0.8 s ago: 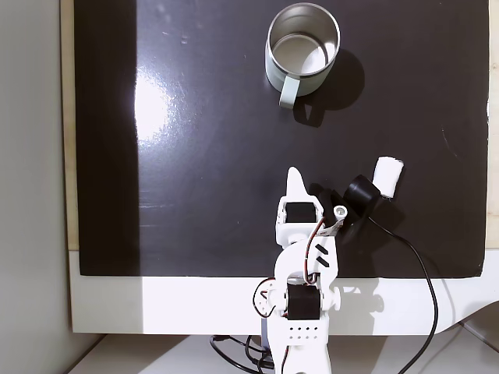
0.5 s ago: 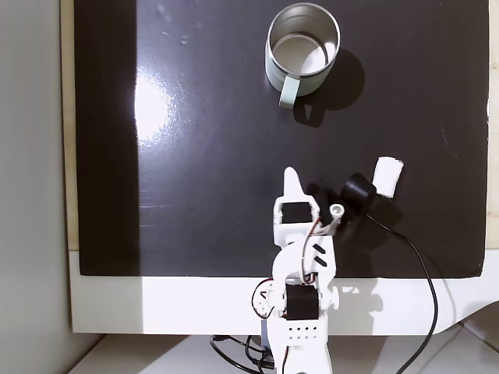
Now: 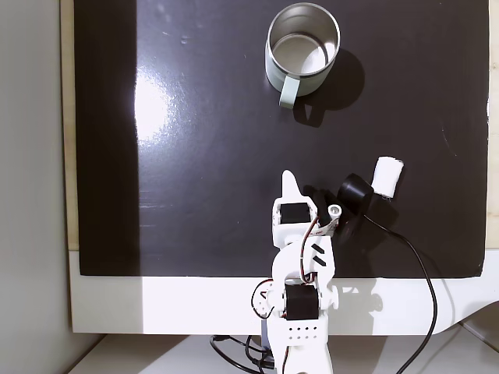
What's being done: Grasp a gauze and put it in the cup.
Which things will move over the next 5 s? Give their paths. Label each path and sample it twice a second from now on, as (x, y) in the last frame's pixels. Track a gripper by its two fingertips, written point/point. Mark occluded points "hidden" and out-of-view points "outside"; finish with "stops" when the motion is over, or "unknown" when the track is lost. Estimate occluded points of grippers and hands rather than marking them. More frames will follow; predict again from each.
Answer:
gripper: (291, 173)/(291, 173) (298, 170)/(298, 170) (329, 165)/(329, 165) (374, 171)/(386, 167) (378, 172)/(432, 161) (382, 188)/(431, 184) (387, 181)/(430, 176) (382, 166)/(422, 158) (370, 169)/(408, 160) (369, 179)/(404, 171) (374, 179)/(380, 178)

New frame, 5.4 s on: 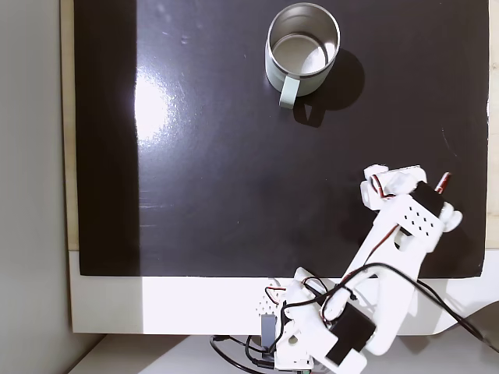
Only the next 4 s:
white gauze roll: (376, 185) (391, 174) (388, 128) (377, 71) (347, 19) (298, 15) (290, 23) (292, 26) (293, 28)
gripper: (372, 185)/(378, 184) (389, 182)/(396, 181) (387, 142)/(395, 141) (378, 81)/(386, 78) (347, 19)/(354, 14) (291, 16)/(296, 10) (291, 30)/(296, 24) (293, 38)/(298, 33) (292, 43)/(325, 5)

